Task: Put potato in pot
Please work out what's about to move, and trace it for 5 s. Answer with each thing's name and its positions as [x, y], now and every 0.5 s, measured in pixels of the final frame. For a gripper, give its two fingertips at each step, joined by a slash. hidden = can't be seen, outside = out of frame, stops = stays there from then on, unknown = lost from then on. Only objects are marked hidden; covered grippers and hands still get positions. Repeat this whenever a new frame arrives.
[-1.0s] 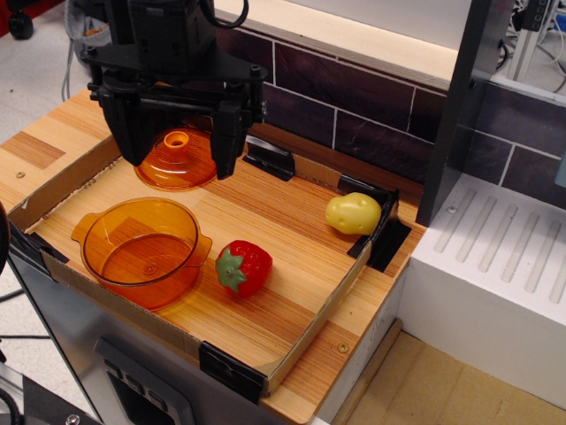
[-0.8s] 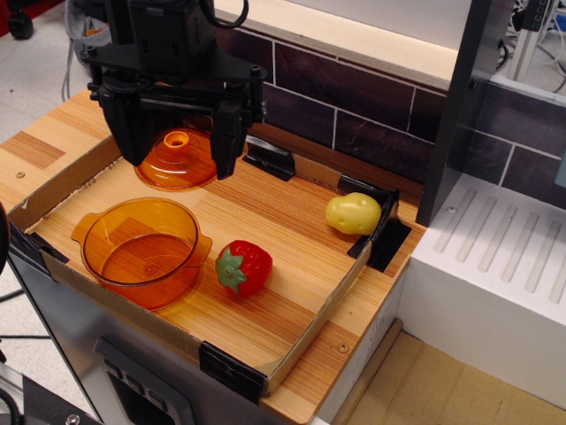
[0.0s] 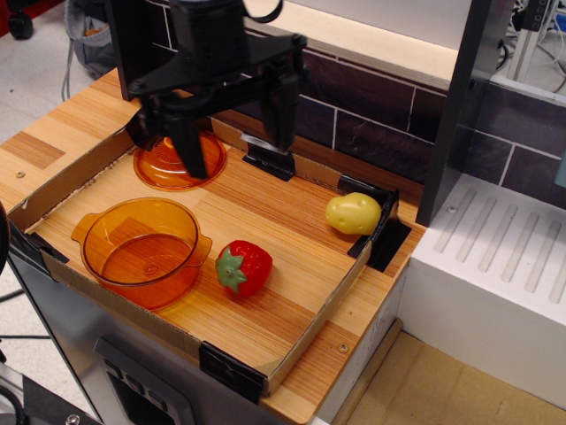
yellow toy potato: [353, 213] [353, 213] [353, 213] [353, 213] [353, 213] [352, 220] [351, 227] [334, 198] [242, 145] [149, 151] [120, 174]
black robot gripper: [199, 176]/[284, 148] [242, 178]/[300, 136] [283, 175]/[317, 126] [298, 200]/[334, 156] [319, 230]/[355, 190] [329, 245]/[361, 206] [340, 260]/[368, 222] [321, 230]/[353, 192] [226, 183]/[270, 144] [137, 192]/[186, 150] [108, 214]/[157, 175]

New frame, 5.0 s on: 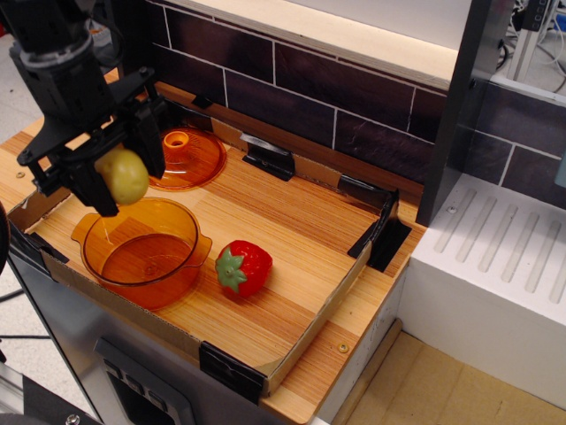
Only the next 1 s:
yellow toy potato: [120, 174] [156, 225] [157, 243]
black robot gripper: [108, 214]/[157, 175] [120, 234]/[180, 190] [139, 172]/[201, 128]

